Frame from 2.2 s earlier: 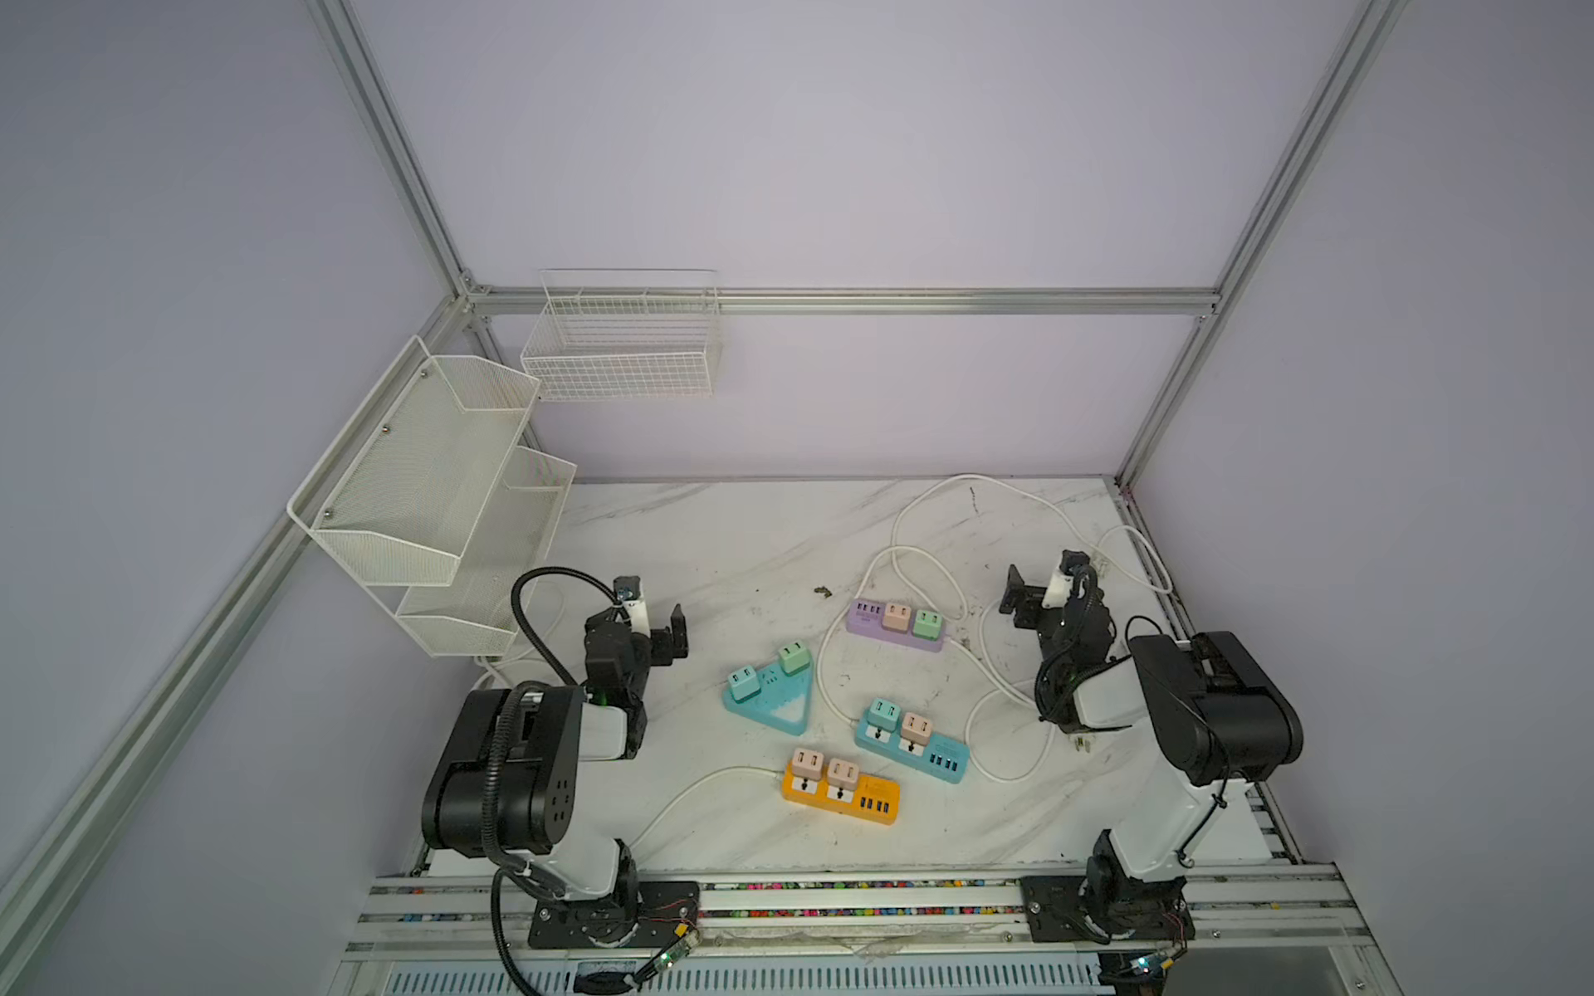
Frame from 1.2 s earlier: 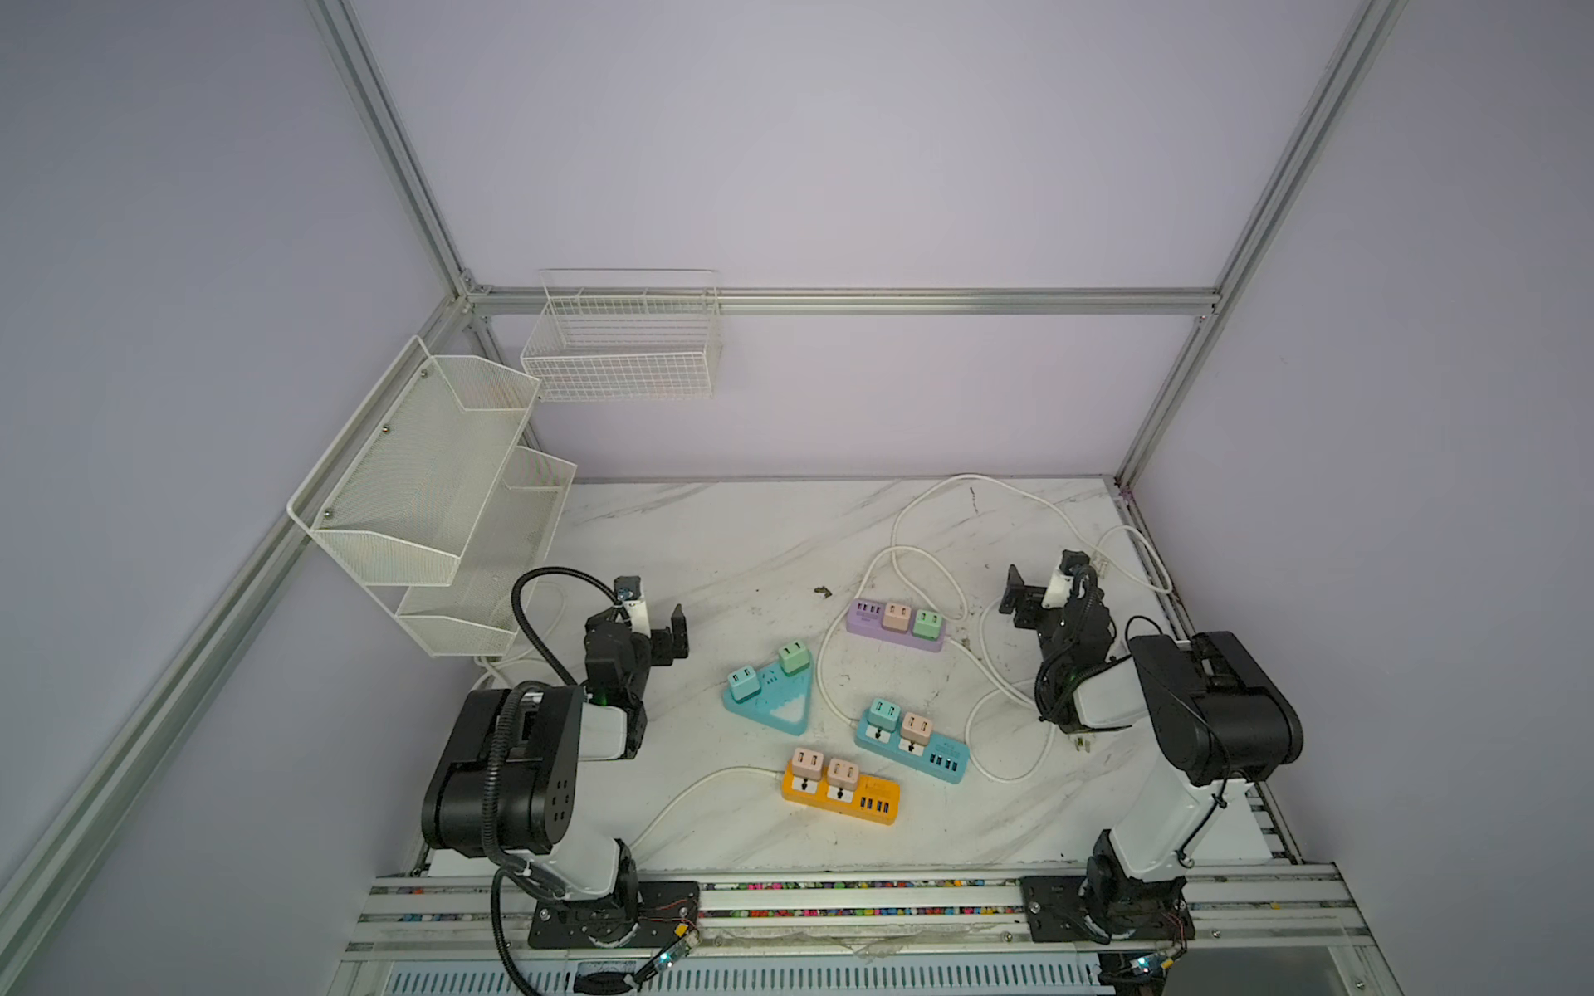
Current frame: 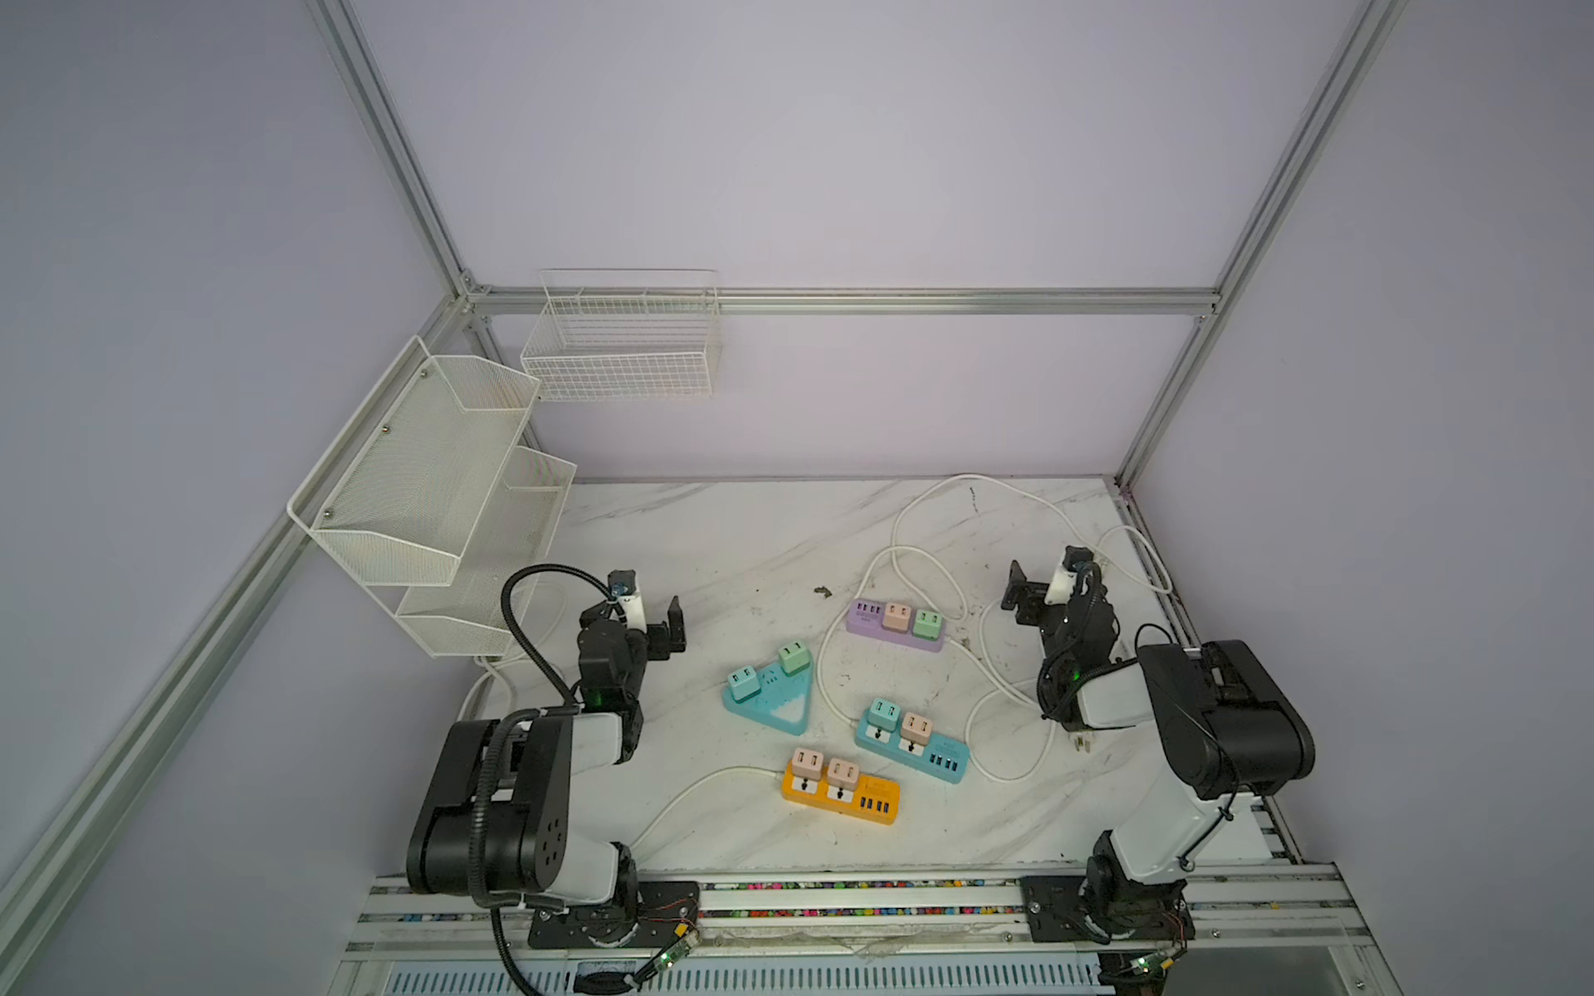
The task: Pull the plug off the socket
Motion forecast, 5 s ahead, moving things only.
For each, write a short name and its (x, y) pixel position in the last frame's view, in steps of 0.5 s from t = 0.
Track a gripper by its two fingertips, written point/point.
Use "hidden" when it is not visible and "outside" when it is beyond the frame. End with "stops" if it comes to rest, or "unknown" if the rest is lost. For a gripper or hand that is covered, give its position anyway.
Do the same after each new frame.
robot's left gripper: (614, 598)/(675, 599) (586, 600)/(647, 580) (596, 614)/(646, 580) (684, 603)/(730, 575) (798, 626)/(846, 609) (843, 633)/(880, 620) (852, 625)/(886, 612) stops
robot's right gripper: (1015, 564)/(1072, 565) (1029, 524)/(1085, 536) (1004, 520)/(1050, 538) (954, 549)/(1000, 560) (928, 589)/(969, 600) (914, 597)/(948, 606) (900, 598)/(931, 605) (897, 609)/(928, 615) (897, 619)/(931, 625) stops

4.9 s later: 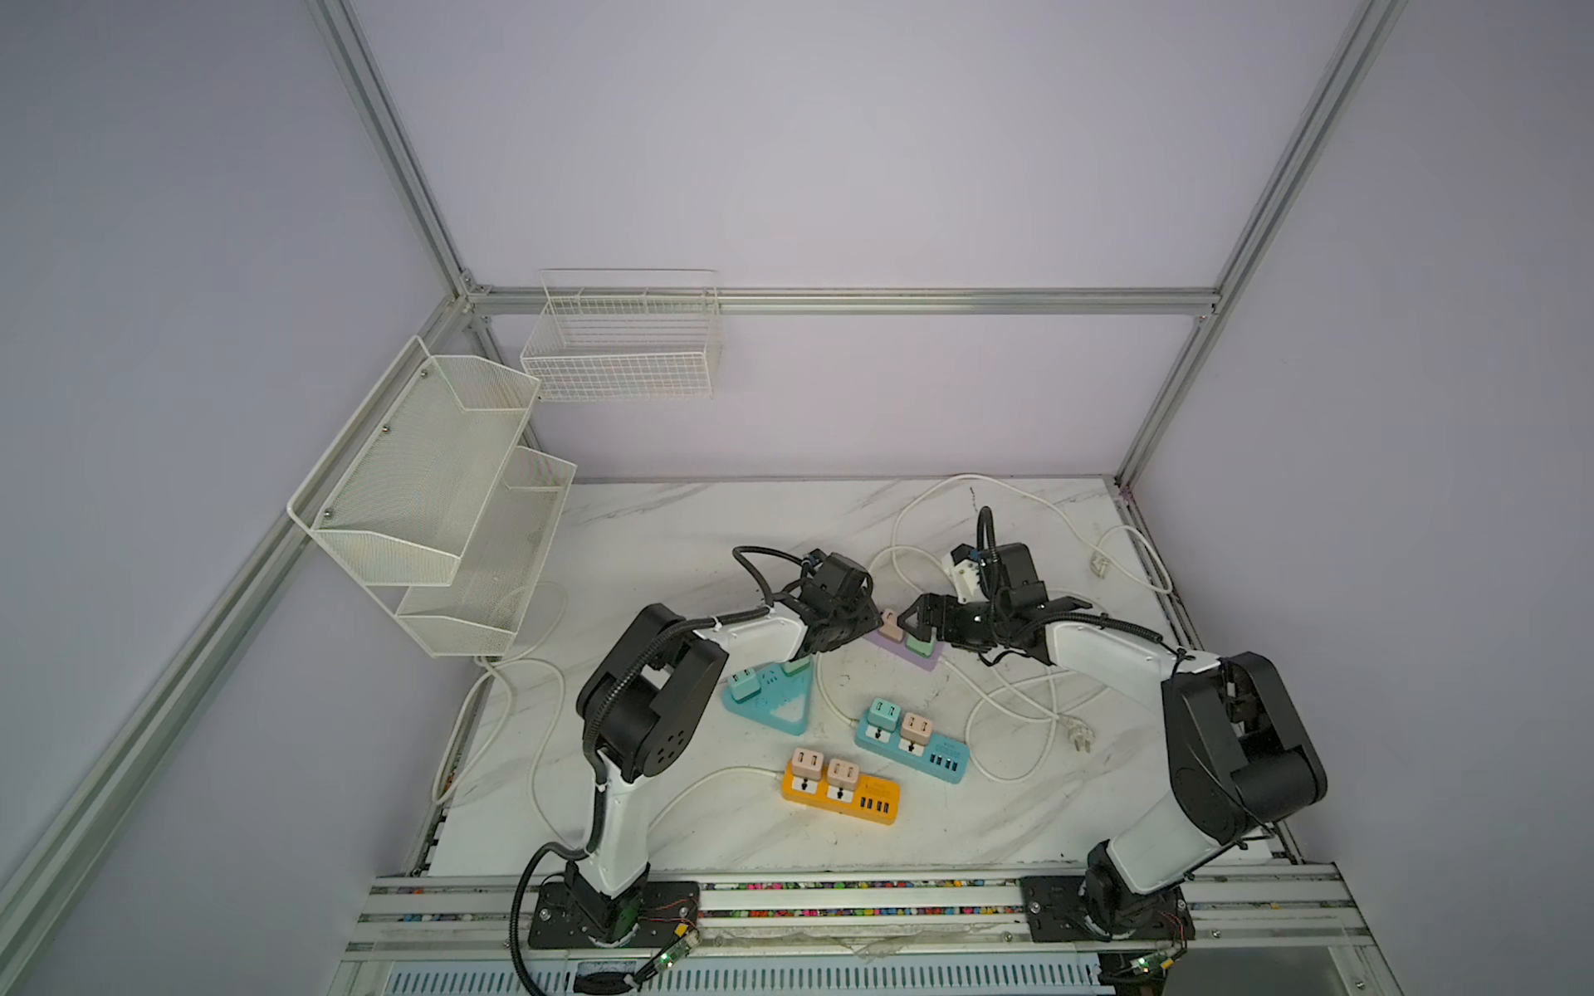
robot's left gripper: (851, 624)/(879, 609) (865, 614)/(889, 601) (873, 590)/(894, 577) (867, 596)/(887, 583) (869, 605)/(887, 593) (871, 612)/(887, 601) (876, 608)/(892, 598) stops
robot's right gripper: (897, 622)/(933, 626) (898, 628)/(934, 633) (910, 597)/(953, 599) (895, 601)/(934, 595) (889, 604)/(918, 596) (886, 612)/(909, 605) stops

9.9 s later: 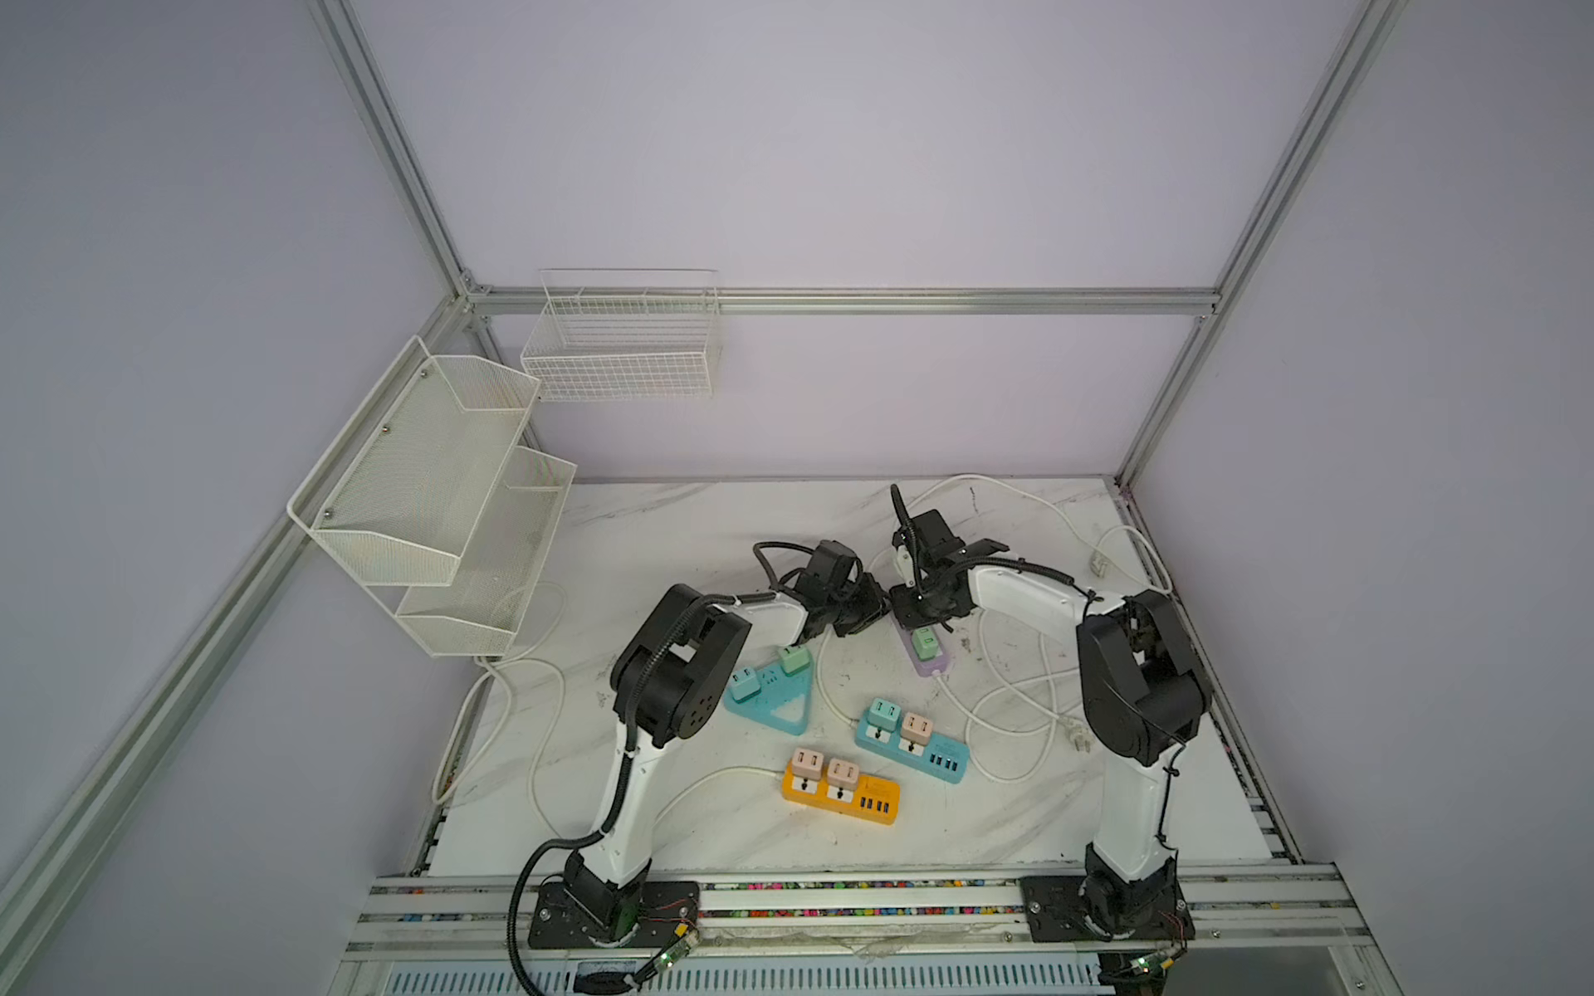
robot's left gripper: (887, 613)/(895, 607) (887, 613)/(895, 608) (887, 613)/(895, 608) (889, 614)/(897, 608) (890, 614)/(898, 608) (890, 614)/(898, 609) (891, 614)/(898, 609) (892, 614)/(899, 609) (893, 608)/(902, 603) (872, 581)/(886, 573) (797, 583)/(819, 572)
robot's right gripper: (898, 614)/(911, 609) (899, 614)/(912, 609) (900, 613)/(914, 608) (901, 613)/(914, 608) (900, 613)/(913, 609) (901, 613)/(914, 608) (903, 611)/(916, 605) (907, 596)/(920, 591) (932, 544)/(947, 541) (919, 548)/(934, 548) (888, 546)/(900, 549)

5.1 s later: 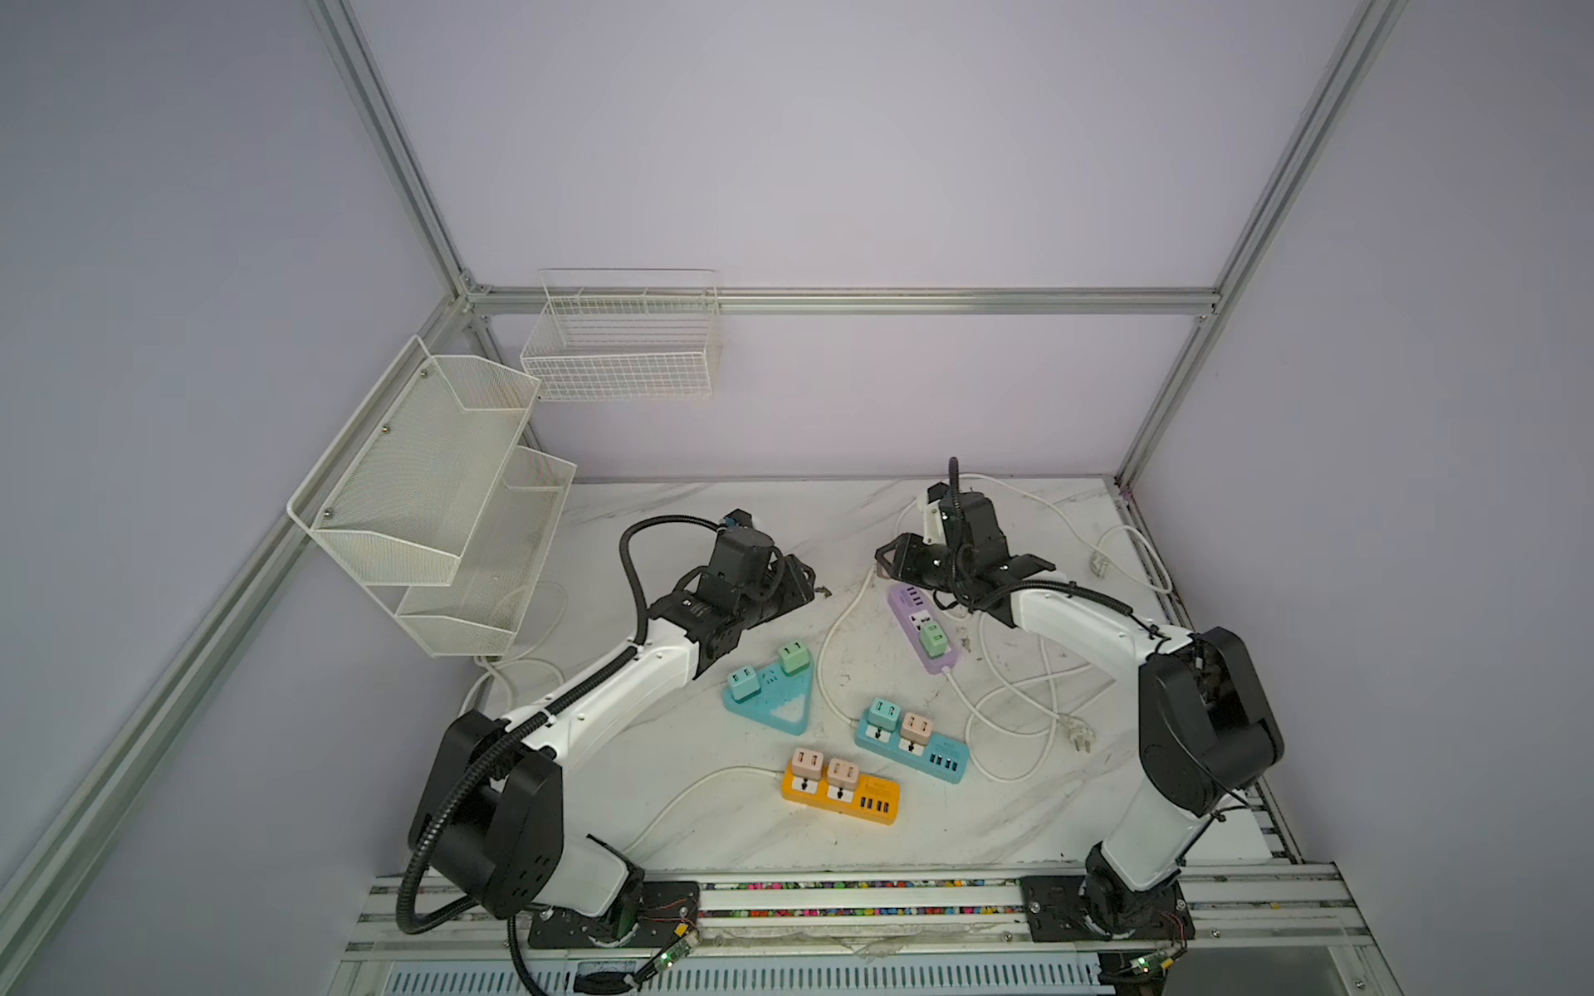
pink plug: (887, 558) (841, 577) (812, 588) hidden hidden hidden hidden hidden hidden hidden hidden
robot's left gripper: (789, 584)/(814, 573) (773, 596)/(802, 585) (763, 604)/(794, 595) (766, 614)/(797, 605) (778, 608)/(807, 596) (781, 607)/(810, 595) (809, 608)/(840, 596) (856, 606)/(886, 597) (883, 609)/(910, 601) (894, 617)/(915, 612) (901, 620)/(919, 616)
robot's right gripper: (874, 554)/(885, 556) (823, 565)/(834, 568) (799, 582)/(810, 586) (792, 593)/(803, 596) (792, 592)/(815, 596) (794, 549)/(826, 550) (853, 563)/(888, 564) (915, 604)/(956, 608) (917, 633)/(957, 635) stops

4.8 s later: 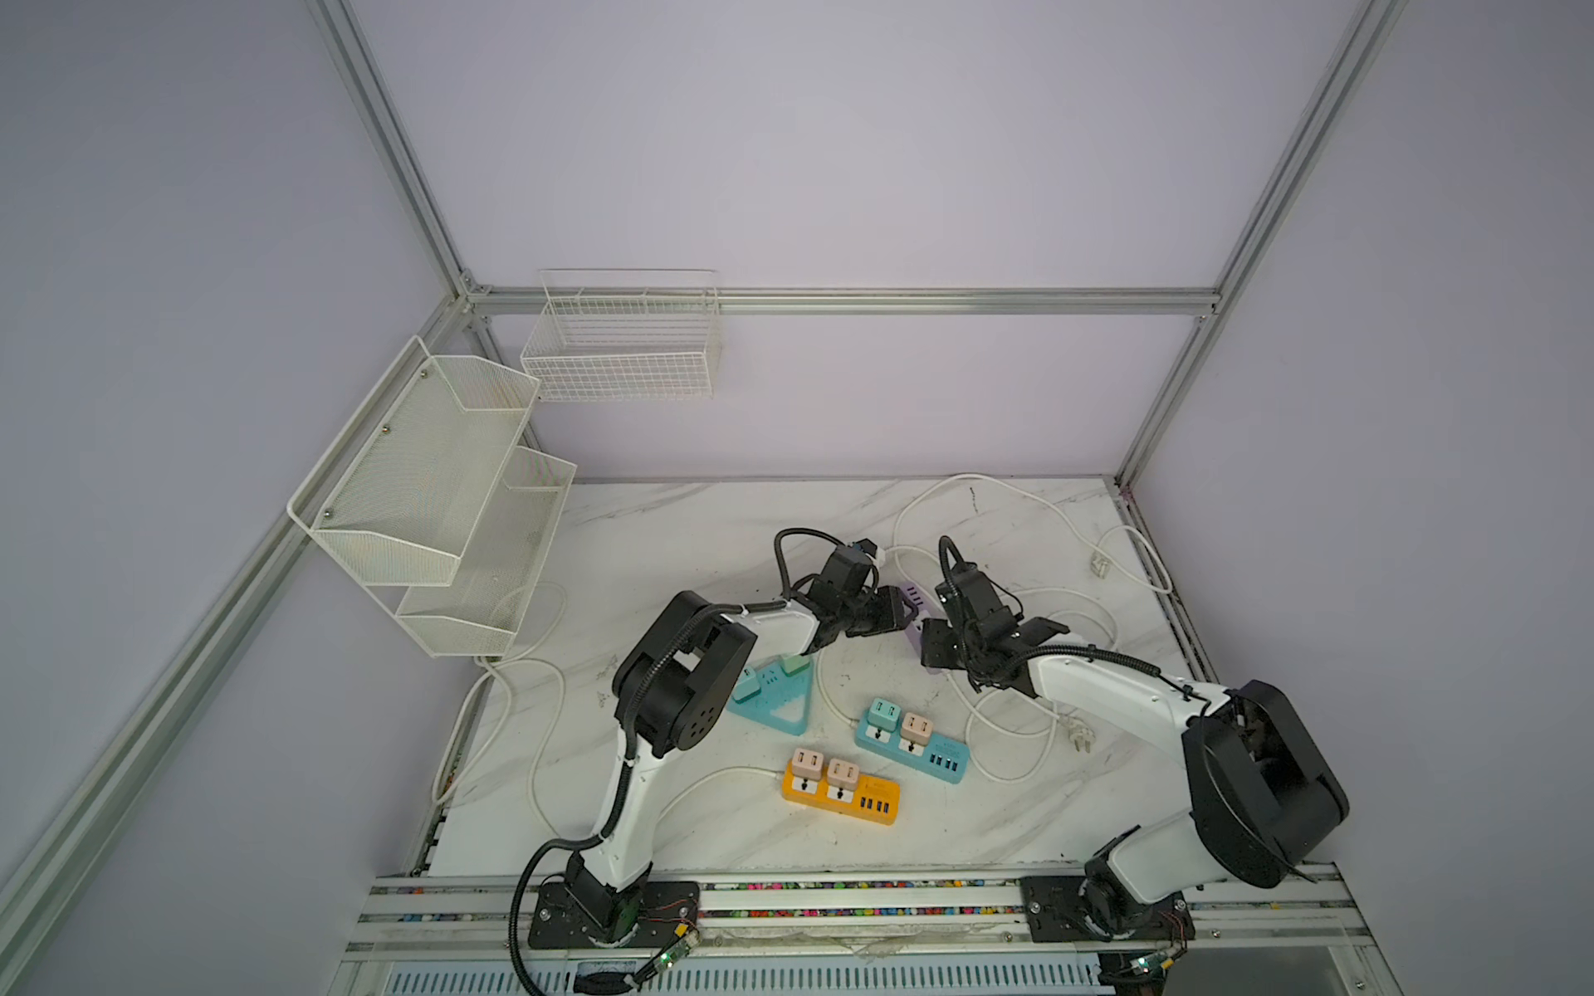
green plug: hidden hidden hidden hidden hidden hidden hidden hidden (942, 637) (933, 632) (908, 631)
robot's left gripper: (901, 613)/(919, 609) (901, 621)/(919, 618) (904, 620)/(920, 617) (908, 624)/(924, 621) (913, 624)/(927, 621) (916, 623)/(930, 620) (917, 621)/(931, 619) (918, 621)/(933, 619) (915, 622)/(934, 620) (896, 605)/(922, 602) (840, 632)/(874, 628)
robot's right gripper: (922, 638)/(954, 638) (918, 643)/(941, 642) (920, 639)/(936, 638) (920, 639)/(935, 638) (923, 639)/(938, 637) (928, 638)/(943, 636) (940, 620)/(955, 619) (941, 626)/(956, 626) (935, 636)/(948, 637) (925, 635)/(938, 636) (893, 623)/(904, 625)

